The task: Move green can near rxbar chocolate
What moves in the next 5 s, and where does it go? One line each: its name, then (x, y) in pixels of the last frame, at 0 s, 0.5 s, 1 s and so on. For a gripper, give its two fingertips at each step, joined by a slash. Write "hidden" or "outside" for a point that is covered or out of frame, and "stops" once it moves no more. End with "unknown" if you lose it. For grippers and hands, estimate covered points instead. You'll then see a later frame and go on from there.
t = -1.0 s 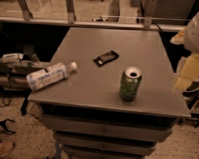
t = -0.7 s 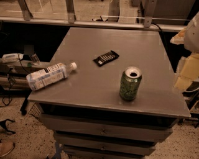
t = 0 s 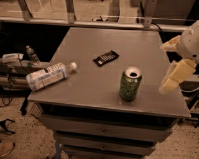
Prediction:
green soda can: (130, 84) (130, 84) (130, 84) (130, 84) (130, 84) (130, 84) (129, 85) (140, 78) (160, 71) (158, 71) (151, 64)
robot gripper: (160, 48)/(161, 92) (148, 50)/(152, 94) (139, 54)/(144, 97) (135, 57)/(140, 99) (132, 59)/(137, 100) (127, 68)/(130, 93) (123, 71)/(126, 89) (136, 65)/(137, 82) (158, 58)/(157, 73) (157, 58)/(155, 73) (150, 51)/(148, 65)

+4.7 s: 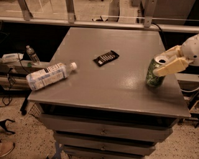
green soda can: (157, 71) (148, 60) (139, 50) (133, 48) (128, 48) (122, 51) (119, 53) stops
robot gripper: (156, 58)/(155, 73) (146, 48)/(145, 61) (136, 38)/(136, 50) (130, 36)/(128, 47) (125, 37)/(123, 47) (120, 40)/(118, 51) (117, 43)/(114, 53) (116, 43)/(113, 53) (115, 43)/(113, 53) (118, 39)/(112, 57) (123, 37)/(115, 59)

